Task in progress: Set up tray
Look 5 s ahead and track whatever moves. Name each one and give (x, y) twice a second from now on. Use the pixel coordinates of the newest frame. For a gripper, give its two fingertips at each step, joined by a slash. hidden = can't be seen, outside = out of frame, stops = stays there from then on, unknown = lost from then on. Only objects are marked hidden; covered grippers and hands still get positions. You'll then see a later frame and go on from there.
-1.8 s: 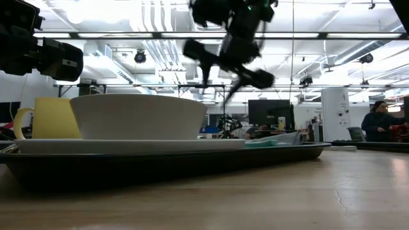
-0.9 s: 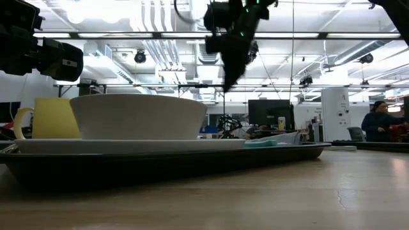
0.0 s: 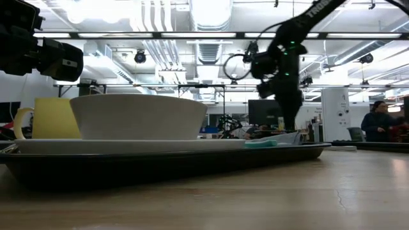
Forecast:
white utensil: (338, 148) (338, 148) (339, 148) (339, 148) (340, 148) (340, 149) (340, 149) (336, 145) (313, 126) (282, 127) (277, 139)
robot's right gripper: (286, 125)/(288, 127) (305, 130)/(308, 131) (311, 139)/(314, 140) (319, 147)/(323, 147) (323, 147)/(324, 147) (323, 147)/(324, 147) (323, 152)/(327, 151) (322, 150)/(322, 150) (296, 126)/(296, 126) (265, 127)/(265, 127) (262, 148)/(262, 148)

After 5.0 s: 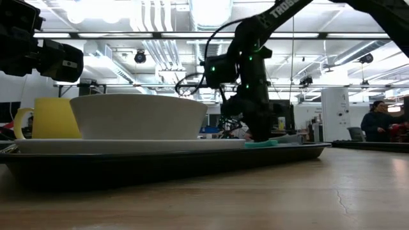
white utensil: (277, 139) (268, 143) (262, 145) stops
black tray: (161, 164) (142, 165) (132, 166) stops
white bowl: (139, 118) (107, 116) (88, 116) stops
white plate: (130, 146) (98, 147) (81, 147) stops
yellow mug: (54, 123) (33, 122) (22, 122) stops
teal utensil: (259, 144) (239, 144) (228, 145) stops
gray cloth napkin: (279, 141) (273, 141) (269, 141) stops
robot's right gripper: (262, 148)/(262, 148) (253, 154)/(253, 154) (242, 155)/(243, 155) (238, 153)/(246, 154) (234, 137)/(239, 139) (222, 133)/(226, 135) (217, 18)/(214, 25) (291, 3)/(286, 7) (321, 37)/(314, 40) (331, 72)/(326, 73) (331, 76)/(325, 75)

